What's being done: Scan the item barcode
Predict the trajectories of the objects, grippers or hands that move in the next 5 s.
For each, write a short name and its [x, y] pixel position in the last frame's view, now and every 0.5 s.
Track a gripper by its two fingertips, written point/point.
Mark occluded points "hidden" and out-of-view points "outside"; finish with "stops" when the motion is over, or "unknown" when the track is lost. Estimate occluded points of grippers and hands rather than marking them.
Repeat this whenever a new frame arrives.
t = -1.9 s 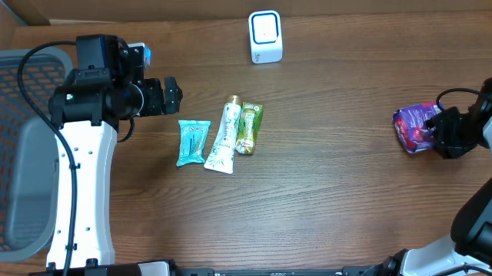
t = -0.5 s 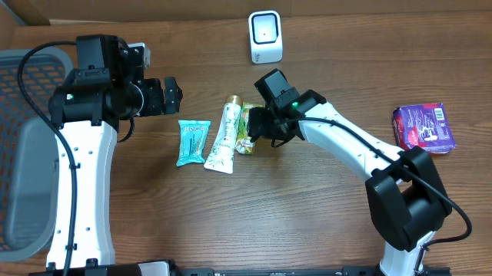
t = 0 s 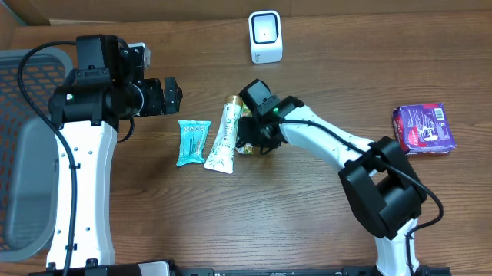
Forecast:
green pouch: [249, 128] [251, 127] [254, 120] [270, 86] [293, 61] [293, 65] [296, 24] [282, 13] [278, 13] [281, 22] [271, 39]
robot's right gripper: [240, 139]/[259, 141] [241, 140]/[257, 142] [254, 138]/[257, 139] [267, 98]/[268, 98] [295, 80]/[295, 80] [290, 79]/[291, 80] [292, 33]/[295, 33] [286, 25]/[288, 24] [287, 25]/[288, 24] [294, 34]/[295, 32] [286, 43]/[287, 41]

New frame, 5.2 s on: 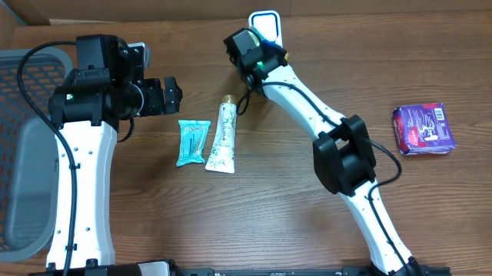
green pouch: [268, 45] [321, 61] [388, 89] [391, 98] stops
white tube with gold cap: [224, 135] [224, 135] [224, 135] [224, 135] [224, 135] [224, 135] [224, 135] [234, 138] [268, 148] [280, 148] [286, 147]
robot's right gripper: [276, 57]/[277, 55] [327, 78]/[330, 78] [379, 95]/[380, 96] [384, 95]/[390, 105] [373, 83]/[383, 93] [243, 104]/[264, 108] [226, 129]/[243, 131] [229, 141]/[238, 143] [265, 159]/[273, 160] [277, 145]/[302, 142] [275, 161]/[294, 154]

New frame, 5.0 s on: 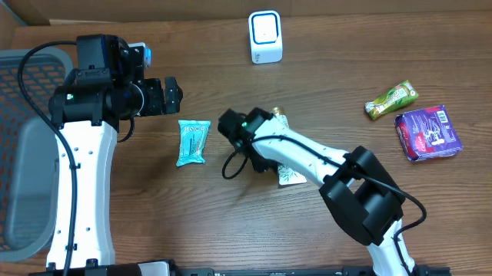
white tube with gold cap: [286, 147] [286, 147] [286, 147] [285, 147] [275, 143] [251, 133] [266, 146] [271, 146] [272, 146] [278, 144] [298, 136]
robot's right gripper: [275, 161]/[294, 154] [277, 161]/[298, 154] [283, 168]/[303, 161] [295, 164]/[298, 163] [271, 163]/[274, 162] [256, 153]/[257, 153] [266, 160]/[274, 164] [293, 154]/[307, 156] [271, 131]/[271, 131] [269, 147]/[269, 147] [279, 147]/[279, 147]

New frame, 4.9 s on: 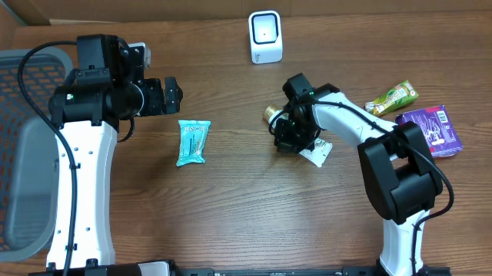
white tube with gold cap: [298, 136] [298, 136] [298, 136] [297, 137] [295, 138] [291, 140] [284, 143] [282, 142] [268, 140] [266, 118] [271, 100]
robot's right gripper: [279, 151]/[279, 151] [285, 119]/[318, 113] [299, 147]/[324, 132] [301, 150]/[320, 136] [298, 152]/[316, 142] [288, 156]/[310, 148] [281, 160]/[301, 154] [286, 159]/[293, 157] [269, 156]/[270, 156] [266, 136]/[266, 136] [271, 126]/[272, 125]

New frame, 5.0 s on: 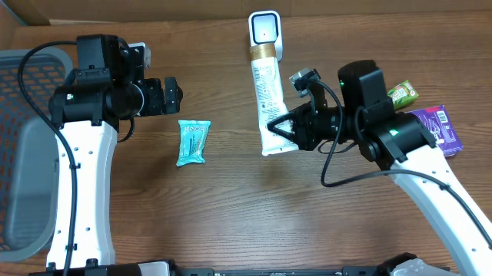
white tube with gold cap: [271, 100] [272, 100] [284, 86] [296, 72] [303, 56] [299, 14] [280, 14] [278, 23] [276, 33] [308, 36] [399, 69]
robot's right gripper: [271, 126]/[272, 125] [272, 127]/[272, 127] [275, 98]/[275, 98] [292, 90]/[293, 90] [303, 79]/[304, 79] [303, 37]/[304, 36] [293, 31]/[294, 30] [292, 40]/[293, 40] [299, 46]/[299, 45] [283, 53]/[284, 52] [388, 77]/[389, 78]

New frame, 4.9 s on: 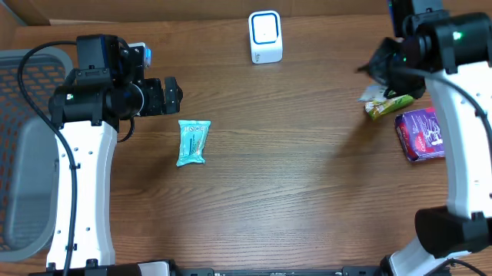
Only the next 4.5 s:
purple packet: [429, 133] [429, 133] [429, 133] [429, 133] [438, 143] [440, 146] stops
green pouch: [392, 100] [392, 100] hidden hidden [417, 117] stops
white tube with gold cap: [401, 67] [388, 75] [389, 85] [395, 90] [399, 102] stops
robot's right gripper: [384, 79]/[386, 80] [369, 87]/[370, 88] [370, 94]/[371, 95] [376, 95]/[376, 96] [389, 97]/[404, 120] [341, 67]/[369, 86] [241, 100]/[267, 106] [206, 127]/[224, 129] [192, 148]/[206, 149] [200, 148]/[210, 150]

